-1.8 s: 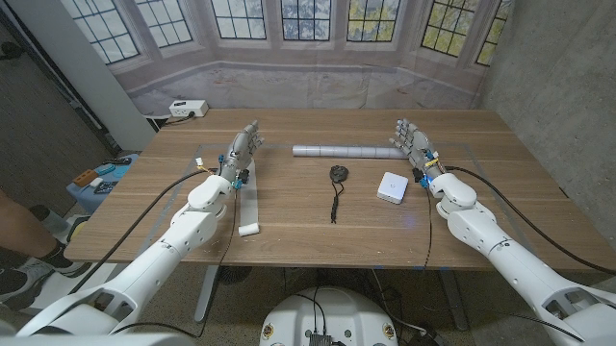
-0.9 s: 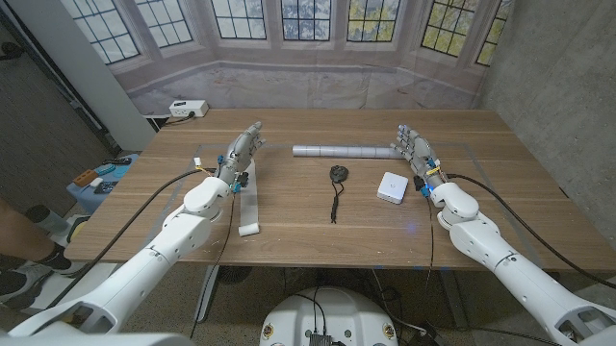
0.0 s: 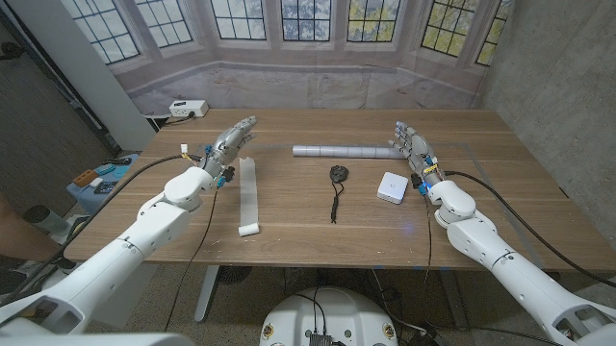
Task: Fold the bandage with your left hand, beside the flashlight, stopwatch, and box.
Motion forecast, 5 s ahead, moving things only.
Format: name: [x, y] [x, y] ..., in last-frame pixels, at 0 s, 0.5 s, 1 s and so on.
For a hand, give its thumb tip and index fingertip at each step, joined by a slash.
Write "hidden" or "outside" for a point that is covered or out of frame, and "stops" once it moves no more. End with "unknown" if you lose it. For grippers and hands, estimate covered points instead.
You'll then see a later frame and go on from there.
left robot hand: [254, 136]/[254, 117] [251, 135]/[249, 120] [249, 134]/[244, 123] [244, 135]/[239, 123] [240, 138]/[235, 126] [237, 141]/[234, 129] [236, 142]/[237, 130] [236, 143]/[240, 131] [236, 142]/[241, 132] [237, 143]/[242, 134] [238, 148]/[243, 140]

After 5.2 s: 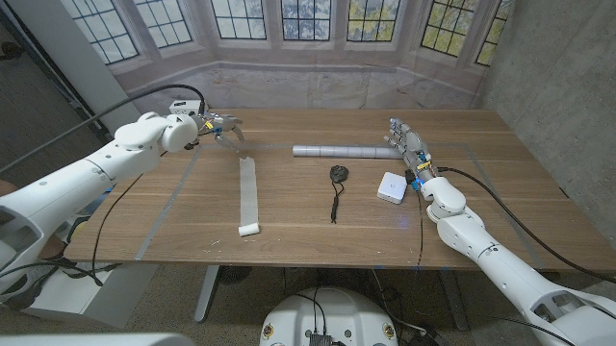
left robot hand: [239, 151]/[244, 143] [240, 153]/[244, 143] [243, 157]/[244, 145] [244, 158]/[246, 146] [245, 158]/[247, 148] [245, 159]/[249, 150] [245, 159]/[250, 151] [246, 160]/[251, 154] [246, 161]/[251, 156] stops

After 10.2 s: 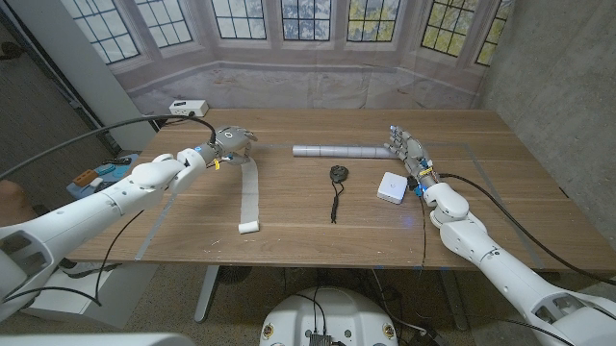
left robot hand: [247, 161]/[246, 158] [250, 159]/[249, 156] [251, 160]/[249, 158] [252, 163]/[250, 160] [252, 166]/[250, 163] [252, 168]/[250, 167] [251, 173]/[248, 170] [251, 176]/[248, 173] [254, 181]/[251, 178] [255, 185]/[253, 182] [254, 189]/[252, 185]

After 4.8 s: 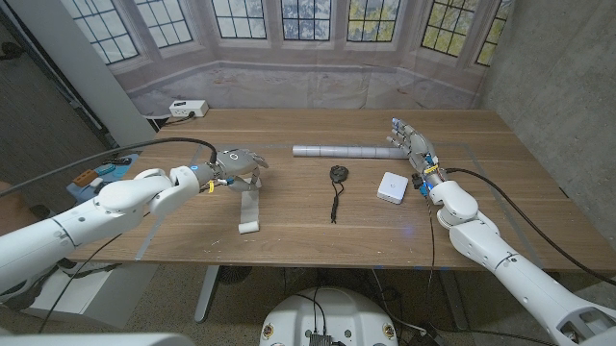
left robot hand: [254, 187]/[252, 185] [254, 190]/[252, 186] [256, 192]/[254, 188] [253, 195]/[251, 191] [249, 198]/[246, 194] [248, 201]/[246, 197] [249, 203]/[247, 200] [250, 205]/[251, 200] [250, 207]/[256, 201] [251, 208]/[261, 202] [253, 211]/[263, 202]

